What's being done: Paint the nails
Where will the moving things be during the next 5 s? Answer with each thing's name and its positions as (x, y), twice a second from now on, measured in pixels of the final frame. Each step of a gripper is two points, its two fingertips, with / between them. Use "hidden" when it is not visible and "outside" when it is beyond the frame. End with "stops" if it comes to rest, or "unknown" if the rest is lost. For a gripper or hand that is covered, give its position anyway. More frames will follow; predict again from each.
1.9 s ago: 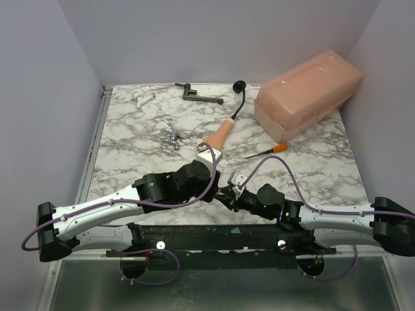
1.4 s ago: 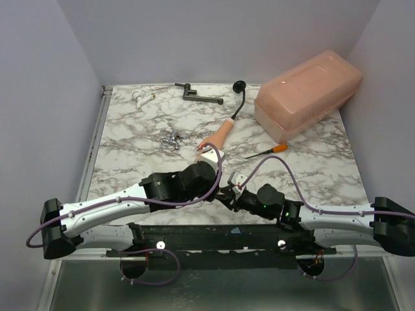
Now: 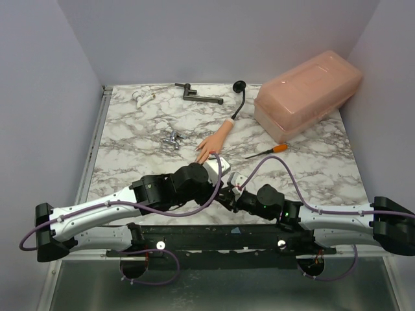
robot's left gripper: (212, 187)/(219, 194) (205, 183)/(219, 195) (207, 183)/(217, 189) (213, 186)/(215, 188) (214, 190)/(216, 192) (212, 187)/(220, 198) (204, 180)/(218, 191) (209, 184)/(217, 189) (214, 187)/(217, 188) stops

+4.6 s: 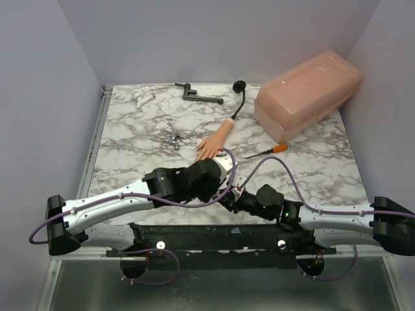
nail polish bottle: hidden hidden (215, 188) (217, 177) (226, 153) hidden hidden hidden hidden hidden hidden
robot's left gripper: (214, 189)/(217, 191) (213, 186)/(220, 194) (199, 177)/(217, 195) (169, 182)/(190, 196) (164, 185)/(186, 197) (166, 186)/(186, 200) stops
robot's right gripper: (213, 195)/(215, 191) (213, 195)/(216, 190) (213, 193)/(216, 189) (215, 183)/(218, 180) (224, 155)/(228, 154) (229, 149)/(233, 149) (230, 147)/(234, 149) (233, 147)/(237, 149) (240, 149)/(243, 151) (239, 149)/(245, 153) (226, 149)/(245, 159)

